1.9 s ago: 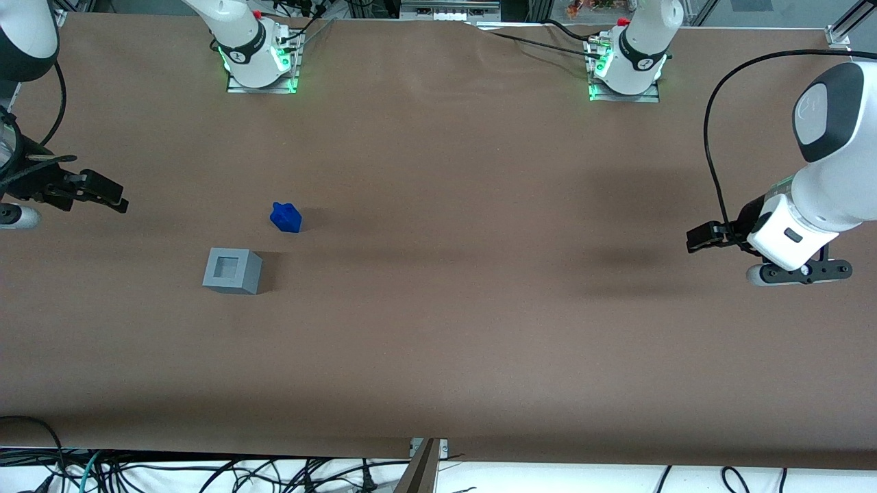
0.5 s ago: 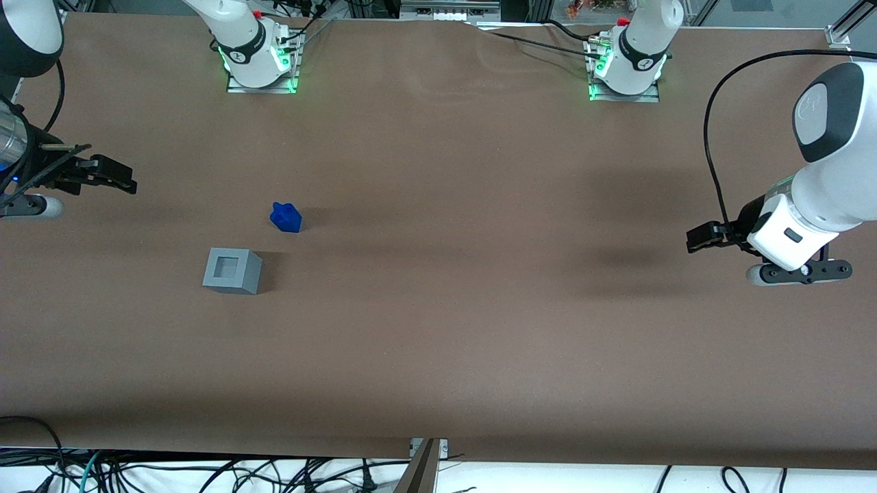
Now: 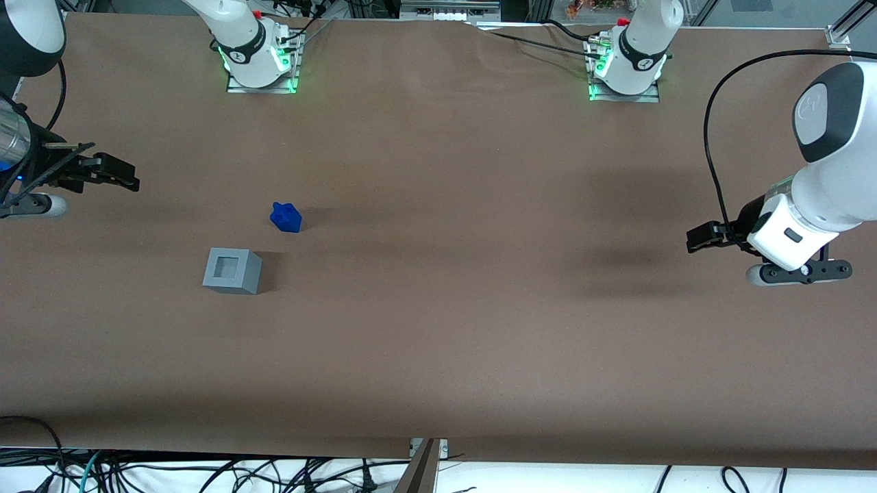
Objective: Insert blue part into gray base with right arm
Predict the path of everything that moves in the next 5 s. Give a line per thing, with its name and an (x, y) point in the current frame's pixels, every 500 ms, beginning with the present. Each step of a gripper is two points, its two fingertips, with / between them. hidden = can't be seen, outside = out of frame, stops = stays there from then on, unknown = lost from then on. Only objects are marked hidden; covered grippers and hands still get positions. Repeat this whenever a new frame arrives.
blue part: (286, 218) (286, 218) (286, 218) (286, 218) (286, 218) (286, 218) (276, 222) (254, 229) (238, 242) (222, 256) (215, 263)
gripper: (86, 188)/(136, 187) (108, 195)/(156, 191) (210, 218)/(251, 217) (254, 217)/(290, 220) (261, 215)/(296, 219) (269, 212)/(300, 214) (277, 214)/(295, 215) (247, 221)/(267, 222) (202, 245)/(223, 246) (197, 255)/(218, 256) (203, 257)/(223, 259)

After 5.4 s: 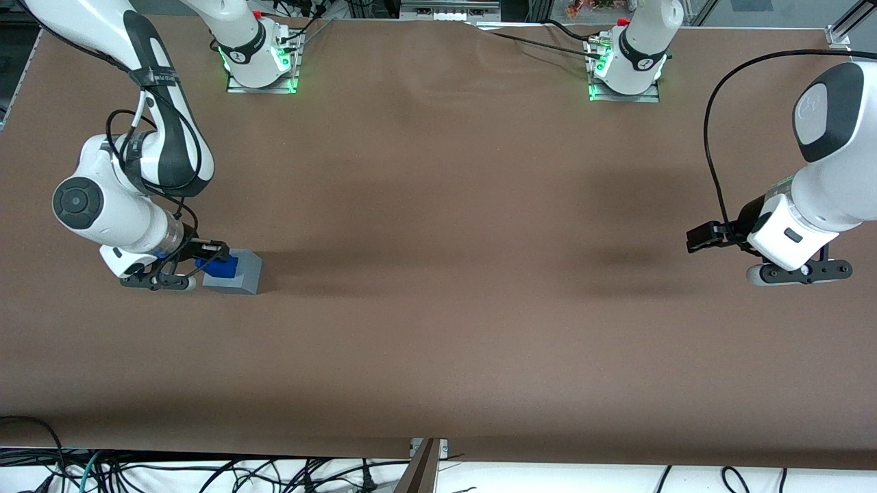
gripper: (204, 257)/(225, 259) (208, 257)/(229, 258) (206, 257)/(232, 258) (182, 253)/(222, 254) (99, 181)/(148, 183) stops

